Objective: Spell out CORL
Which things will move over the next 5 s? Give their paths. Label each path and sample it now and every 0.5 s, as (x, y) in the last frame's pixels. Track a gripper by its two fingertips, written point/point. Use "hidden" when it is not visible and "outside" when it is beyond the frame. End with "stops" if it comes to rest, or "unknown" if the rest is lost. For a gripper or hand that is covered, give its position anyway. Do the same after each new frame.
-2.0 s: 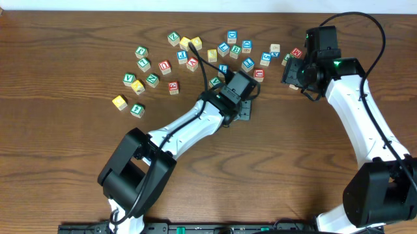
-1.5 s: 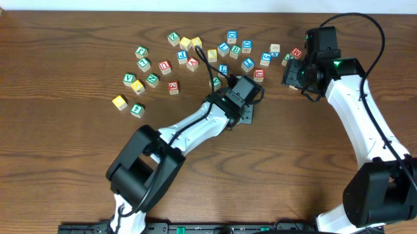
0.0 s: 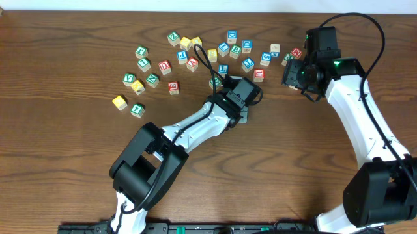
robot's left gripper: (225, 108)/(237, 109) (217, 99)/(230, 100) (156, 72)/(171, 69) (114, 76)/(131, 70) (105, 79)/(134, 68) stops
robot's right gripper: (285, 75)/(304, 80) (285, 73)/(304, 79) (281, 69)/(300, 75) (281, 54)/(300, 60) (233, 40)/(252, 43) (215, 48)/(232, 50) (209, 53)/(225, 54) (215, 58)/(229, 60) (213, 60)/(226, 62) (214, 65)/(227, 66) (219, 67)/(226, 68)

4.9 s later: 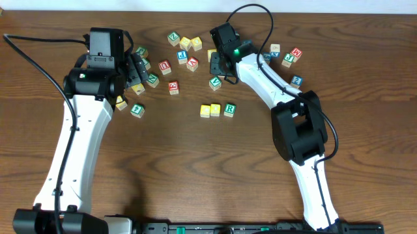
blue L block: (223, 70) (223, 70) (226, 74) (244, 88) (244, 107) (243, 111) (238, 110) stops
robot's right gripper: (218, 66)/(226, 67) (220, 68)/(226, 68) (225, 70)/(230, 70) (241, 84)/(247, 83) (241, 106)/(247, 106) (239, 106)/(245, 106) (234, 105)/(239, 105) (231, 105)/(238, 104) (230, 105)/(240, 105) (235, 98)/(245, 98) (245, 106)/(249, 106)

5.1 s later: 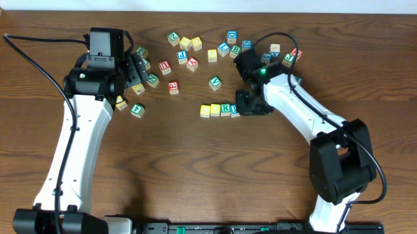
robot's right gripper: (246, 111)/(250, 111) (243, 120)/(246, 120) (240, 116)/(242, 116) (239, 114)/(239, 114) (236, 103)/(236, 103) (198, 100)/(198, 100) (186, 114)/(186, 114) (189, 114)/(189, 114) (194, 111)/(194, 111) (200, 110)/(200, 110) (203, 110)/(203, 110)

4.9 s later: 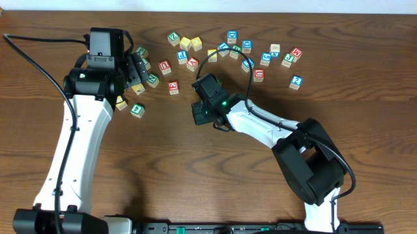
robot's right gripper: (201, 111)/(201, 111) (209, 94)/(209, 94) (204, 96)/(204, 96) (202, 101)/(202, 101) (206, 102)/(206, 102) (209, 97)/(209, 97) (225, 93)/(225, 93) (225, 95)/(225, 95) (224, 99)/(224, 99) (228, 94)/(228, 94) (233, 99)/(233, 99)

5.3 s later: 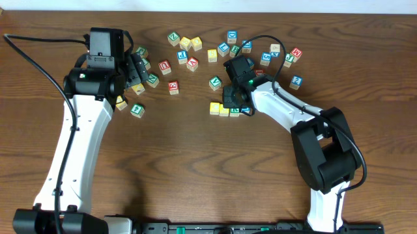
robot's right gripper: (233, 100)/(233, 100) (236, 94)/(236, 94) (243, 92)/(243, 92) (243, 93)/(244, 93) (245, 98)/(245, 98) (245, 98)/(245, 98) (244, 100)/(244, 100) (242, 96)/(242, 96) (235, 94)/(235, 94) (233, 100)/(233, 100) (232, 102)/(232, 102)

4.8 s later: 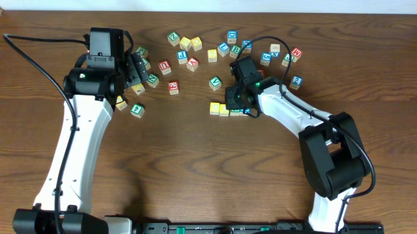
blue L block: (246, 109) (245, 109) (245, 109) (245, 109) (243, 109) (239, 108) (237, 108) (237, 108) hidden hidden hidden
robot's right gripper: (233, 100)/(233, 100) (232, 101)/(232, 101) (250, 94)/(251, 94) (257, 104)/(257, 104) (249, 107)/(249, 107) (243, 104)/(243, 104) (243, 107)/(243, 107) (245, 107)/(245, 107) (236, 116)/(237, 116) (228, 118)/(228, 118) (226, 117)/(226, 117)

